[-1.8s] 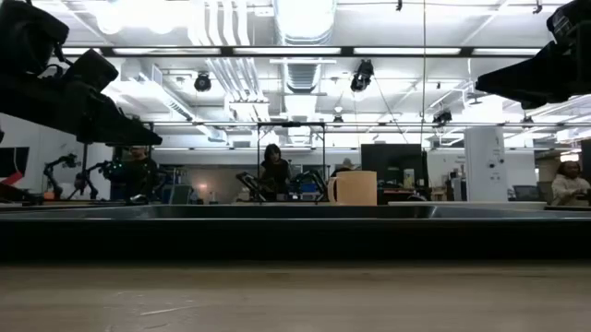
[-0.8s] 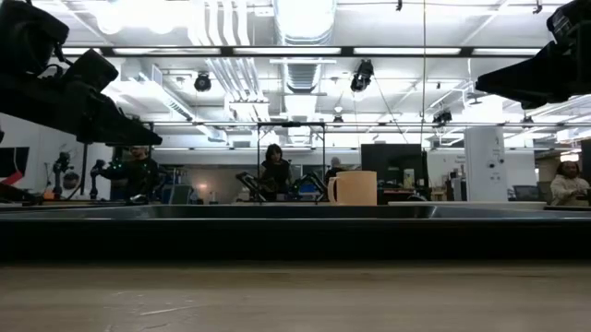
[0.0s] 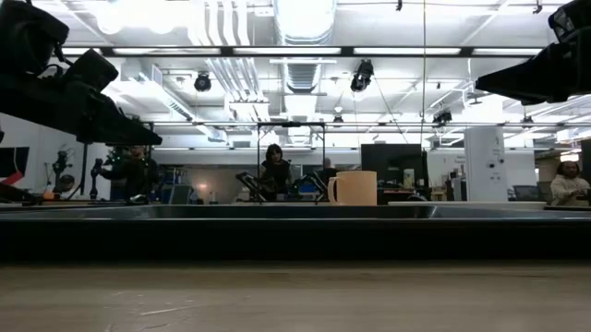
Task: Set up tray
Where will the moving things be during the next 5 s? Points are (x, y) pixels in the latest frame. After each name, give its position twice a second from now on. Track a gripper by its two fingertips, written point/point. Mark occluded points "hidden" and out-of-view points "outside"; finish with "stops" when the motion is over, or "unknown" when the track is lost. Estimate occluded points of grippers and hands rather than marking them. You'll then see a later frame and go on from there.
peach mug: (355, 188) (355, 188) (355, 188) (355, 188) (355, 188) (355, 188) (355, 188) (355, 188) (356, 187) (366, 186) (316, 137)
robot's left gripper: (157, 144)/(155, 144) (157, 144)/(155, 144) (158, 142)/(156, 141) (160, 134)/(159, 132) (160, 134)/(159, 132) (160, 135)/(159, 133) (160, 135)/(159, 133) (155, 146)/(154, 144) (154, 149)/(154, 147) (156, 146)/(155, 144) (174, 96)/(173, 94)
robot's right gripper: (477, 84)/(474, 86) (476, 84)/(474, 91) (476, 84)/(474, 92) (477, 9)/(474, 20) outside (387, 72)/(388, 78) (357, 140)/(357, 145) (360, 159)/(359, 167) (365, 180)/(364, 183) (362, 173)/(362, 173) (317, 116)/(317, 116)

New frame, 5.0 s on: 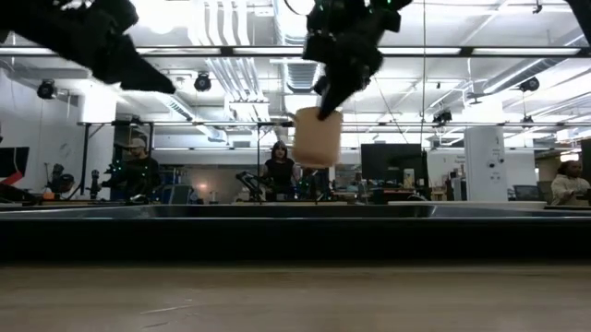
peach mug: (316, 137) (281, 125) (251, 113) (237, 107) (235, 119) (220, 139) (201, 163) (189, 178) (184, 185) (193, 184) (193, 184)
robot's left gripper: (174, 96)/(173, 94) (197, 95)/(200, 95) (203, 86)/(206, 86) (206, 83)/(209, 83) (208, 86)/(209, 86) (191, 120)/(191, 120) (168, 135)/(168, 135) (152, 168)/(153, 168) (153, 166)/(155, 166) (157, 134)/(159, 133) (176, 82)/(177, 78)
robot's right gripper: (317, 116)/(317, 116) (270, 93)/(270, 93) (254, 88)/(254, 88) (242, 89)/(242, 89) (241, 92)/(241, 93) (289, 17)/(283, 30) (330, 61)/(327, 73) (354, 62)/(350, 74) (354, 61)/(349, 73) (359, 67)/(354, 79) (406, 123)/(404, 127)

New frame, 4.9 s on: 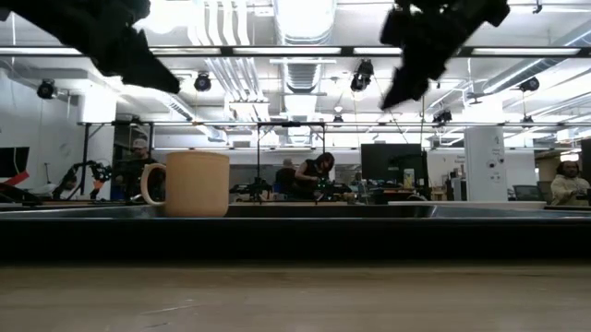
white plate: (467, 205) (467, 205) (467, 205) (466, 193) (465, 180) (456, 165) (411, 137) (348, 160) (306, 189) (308, 210) (298, 211)
robot's left gripper: (175, 85)/(177, 81) (177, 78)/(177, 74) (177, 78)/(175, 73) (176, 78)/(175, 73) (178, 71)/(176, 65) stops
robot's right gripper: (387, 105)/(384, 112) (438, 155)/(437, 160) (445, 187)/(446, 188) (451, 202)/(452, 203) (460, 217)/(460, 217) (459, 131)/(459, 131) (471, 114)/(471, 114) (432, 157)/(432, 157) (382, 206)/(381, 205) (384, 222)/(375, 217) (401, 162)/(382, 161)

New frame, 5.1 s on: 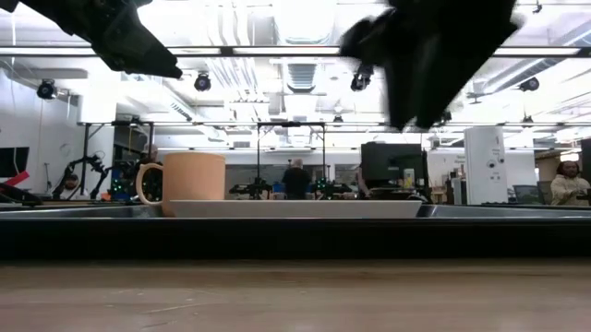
dark bowl: hidden hidden hidden hidden hidden (389, 114) (311, 150) (293, 170) (288, 174) stops
robot's left gripper: (176, 71)/(174, 63) (174, 75)/(171, 68) (173, 76)/(171, 69) (173, 76)/(170, 68) (173, 75)/(170, 67) (173, 76)/(170, 68) (173, 76)/(170, 68) (173, 76)/(170, 68) (171, 75)/(167, 66) stops
robot's right gripper: (429, 127)/(407, 130) outside outside outside outside (384, 101)/(383, 101) (350, 152)/(350, 152) (337, 172)/(336, 172) (320, 126)/(308, 127) (439, 147)/(419, 151) (460, 207)/(445, 208)

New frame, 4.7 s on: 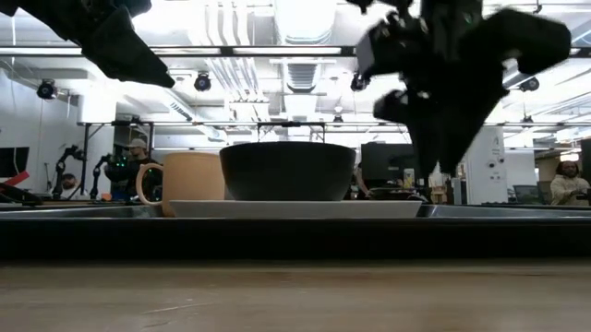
white plate: (295, 211) (291, 211) (275, 211) stops
dark bowl: (287, 175) (285, 175) (271, 175) stops
gray cloth napkin: (88, 204) (88, 204) (88, 204) (88, 204) (88, 204) (88, 204) (88, 204) (99, 203) (117, 201) (140, 194) (181, 167)
robot's left gripper: (169, 80)/(165, 71) (169, 79)/(165, 70) (169, 79)/(166, 71) (167, 93)/(175, 89) (144, 149)/(156, 144) (128, 193)/(143, 189) (143, 205)/(157, 200) (144, 211)/(158, 205) (156, 209)/(159, 207) (187, 169)/(187, 169) (227, 84)/(227, 84)
robot's right gripper: (447, 174)/(430, 177) (437, 211)/(424, 211) (441, 194)/(429, 194) (384, 91)/(384, 94) (376, 92)/(374, 94) (381, 102)/(377, 105) (383, 102)/(380, 106) (383, 103)/(379, 106) (382, 103)/(379, 105) (388, 107)/(385, 108) (388, 108)/(383, 111)

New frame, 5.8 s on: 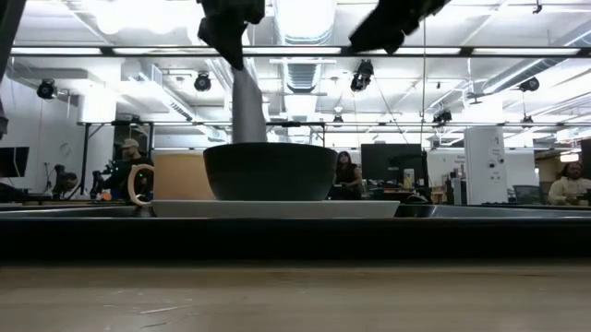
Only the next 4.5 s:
gray cloth napkin: (248, 124) (240, 105) (239, 89) (237, 73) (236, 60) (276, 55) (404, 73) (486, 128) (452, 170) (457, 192)
robot's left gripper: (232, 66)/(232, 66) (215, 42)/(215, 42) outside outside outside outside outside outside outside outside
robot's right gripper: (350, 41)/(347, 53) outside/(309, 10) outside outside outside outside outside (441, 27)/(441, 27) (411, 124)/(411, 124) (413, 174)/(413, 174)

